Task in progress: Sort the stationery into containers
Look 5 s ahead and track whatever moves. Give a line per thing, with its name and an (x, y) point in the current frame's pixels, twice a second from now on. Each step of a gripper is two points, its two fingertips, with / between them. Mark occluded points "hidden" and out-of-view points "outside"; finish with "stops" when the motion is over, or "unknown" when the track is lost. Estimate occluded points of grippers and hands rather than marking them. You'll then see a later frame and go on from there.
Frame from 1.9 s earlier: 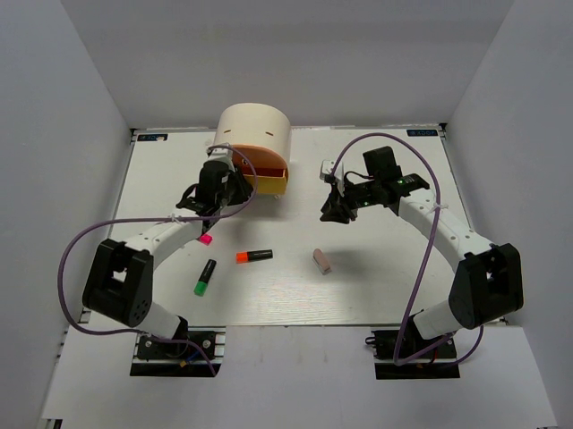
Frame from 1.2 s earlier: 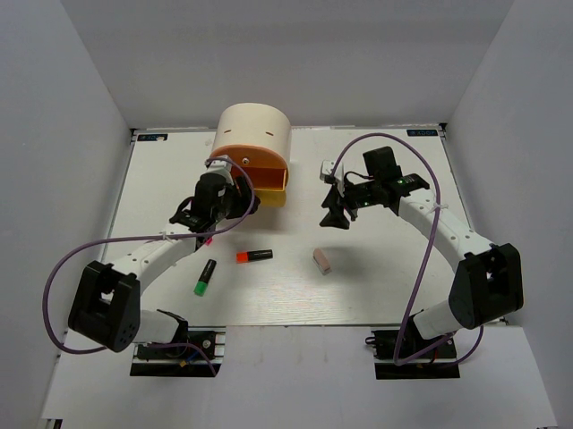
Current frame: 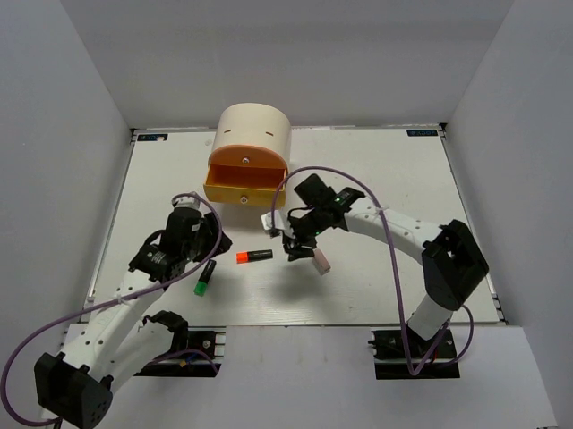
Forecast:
orange-capped highlighter: (254, 256) (254, 256) (254, 257) (253, 262) (253, 221) (256, 190) (260, 178) (258, 183) stops
robot's left gripper: (214, 247)/(230, 241) (190, 269)/(205, 255) (178, 274)/(189, 262) (180, 272)/(194, 261) (192, 258)/(208, 253) (214, 253)/(231, 250) (209, 256)/(229, 250) (210, 263)/(230, 257) (206, 267)/(226, 260) (200, 274)/(220, 267) (211, 272)/(219, 269)
robot's right gripper: (288, 260)/(283, 244) (262, 264)/(259, 244) (258, 267)/(256, 250) (257, 263)/(256, 261) (258, 237)/(257, 229) (257, 182)/(259, 173) (263, 182)/(265, 175) (262, 181)/(267, 167) (285, 178)/(288, 169) (299, 185)/(303, 176) (303, 188)/(307, 178)

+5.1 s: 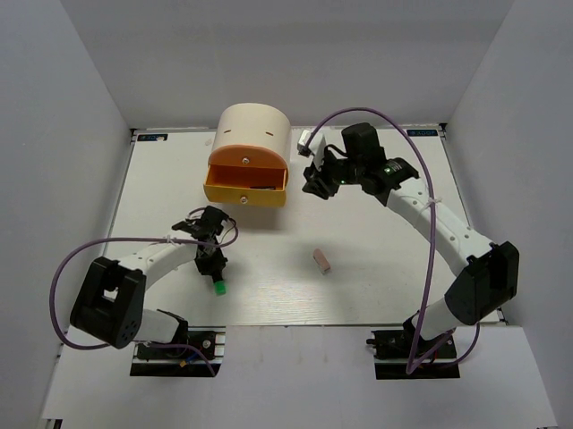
green-capped highlighter: (217, 277) (238, 237) (257, 170) (252, 167) (246, 164) (244, 162) hidden hidden hidden hidden hidden
robot's left gripper: (213, 271)/(218, 270) (234, 228)/(240, 225) (252, 162)/(256, 158) (240, 151)/(243, 146) (236, 156)/(240, 151) (234, 160)/(241, 153) (230, 164)/(239, 155) (197, 203)/(210, 183) (196, 238)/(202, 222) (188, 233)/(197, 216) (190, 238)/(201, 223)
robot's right gripper: (303, 188)/(308, 178) (310, 189)/(310, 189) (320, 195)/(320, 195) (322, 194)/(322, 194) (322, 194)/(322, 194) (322, 194)/(322, 194) (322, 194)/(322, 193) (318, 206)/(331, 183) (325, 204)/(333, 190) (329, 202)/(335, 194) (332, 201)/(338, 193)

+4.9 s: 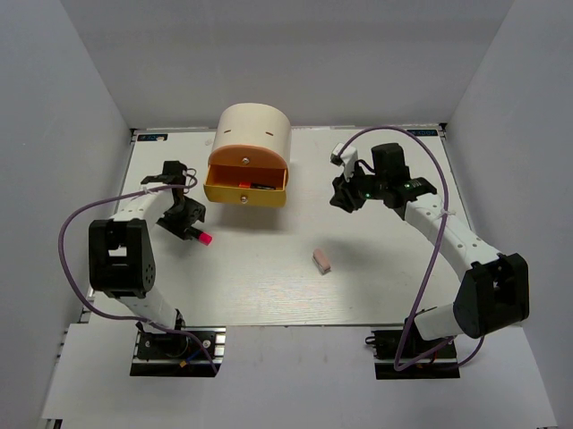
pink-capped highlighter: (196, 233) (196, 233) (195, 232) (199, 185) (216, 155) (231, 153) (230, 162) (231, 178) stops
robot's left gripper: (190, 238)/(201, 222) (192, 242)/(202, 230) (194, 249)/(199, 243) (199, 192)/(204, 186) (220, 159)/(223, 154) (233, 158)/(237, 153) (231, 162)/(239, 153) (235, 160)/(235, 160) (239, 197)/(239, 197) (229, 202)/(237, 200) (230, 198)/(238, 196)

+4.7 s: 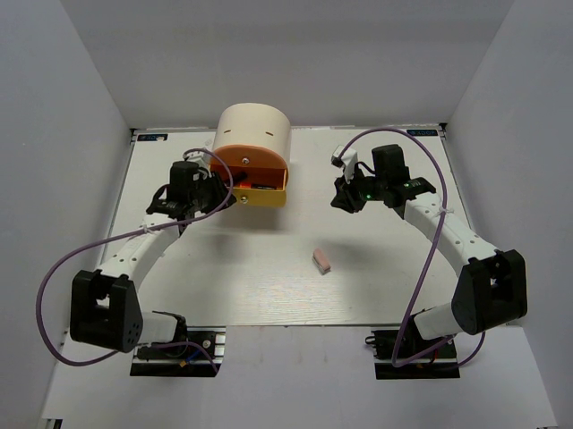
yellow drawer: (245, 186) (247, 183) (248, 180) (249, 177) (250, 175) (251, 172) stops
robot's left gripper: (228, 201)/(235, 199) (232, 198)/(239, 196) (235, 195)/(242, 192) (235, 186)/(241, 182) (236, 183)/(242, 178) (236, 181)/(242, 176) (237, 183)/(243, 178) (233, 201)/(243, 193) (209, 219)/(223, 208) (200, 233)/(216, 221) (200, 235)/(216, 222)
robot's right gripper: (332, 203)/(335, 199) (332, 203)/(335, 199) (332, 203)/(335, 199) (332, 203)/(336, 198) (333, 203)/(336, 198) (333, 203)/(336, 199) (333, 203)/(336, 198) (324, 199)/(324, 198) (292, 206)/(293, 201) (273, 191)/(275, 186) (273, 180)/(275, 175)

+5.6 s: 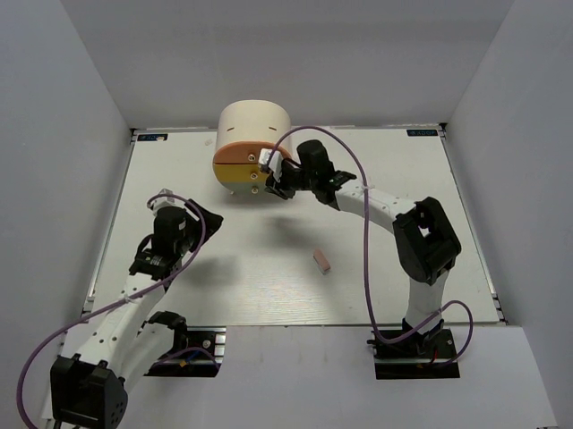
robot's left gripper: (206, 231)/(221, 218) (230, 216)/(241, 209) (248, 196)/(257, 195) (245, 197)/(258, 194) (247, 198)/(257, 195) (249, 195)/(259, 191) (251, 193)/(258, 190) (254, 191)/(255, 191) (251, 199)/(251, 199) (249, 195)/(261, 192) (250, 189)/(261, 185)
robot's right gripper: (265, 189)/(268, 180) (288, 194)/(300, 173) (318, 186)/(324, 180) (326, 181)/(332, 176) (331, 181)/(338, 176) stops

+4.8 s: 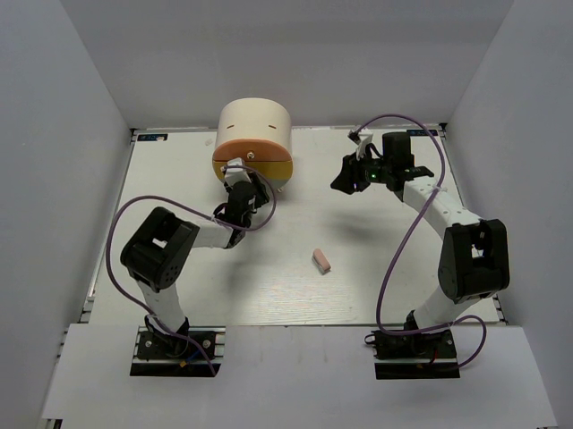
pink eraser: (321, 261) (321, 261) (321, 261) (321, 261) (321, 261) (321, 261) (321, 261) (321, 261) (321, 261) (308, 241) (268, 181)
grey-green drawer: (253, 183) (253, 183) (253, 183) (252, 186) (249, 190) stops
robot's left gripper: (250, 189)/(263, 185) (249, 189)/(258, 186) (250, 187)/(256, 186) (249, 190)/(254, 188) (246, 198)/(251, 196) (241, 207)/(256, 203) (232, 202)/(254, 196) (211, 221)/(233, 214) (205, 228)/(227, 221) (203, 235)/(224, 227) (201, 239)/(222, 230)
robot's right gripper: (332, 185)/(339, 179) (334, 184)/(342, 179) (334, 184)/(342, 179) (334, 185)/(342, 180) (333, 187)/(341, 181) (327, 199)/(340, 185) (317, 237)/(325, 219) (315, 256)/(324, 240) (317, 269)/(323, 260) (312, 256)/(316, 249) (273, 191)/(275, 182)

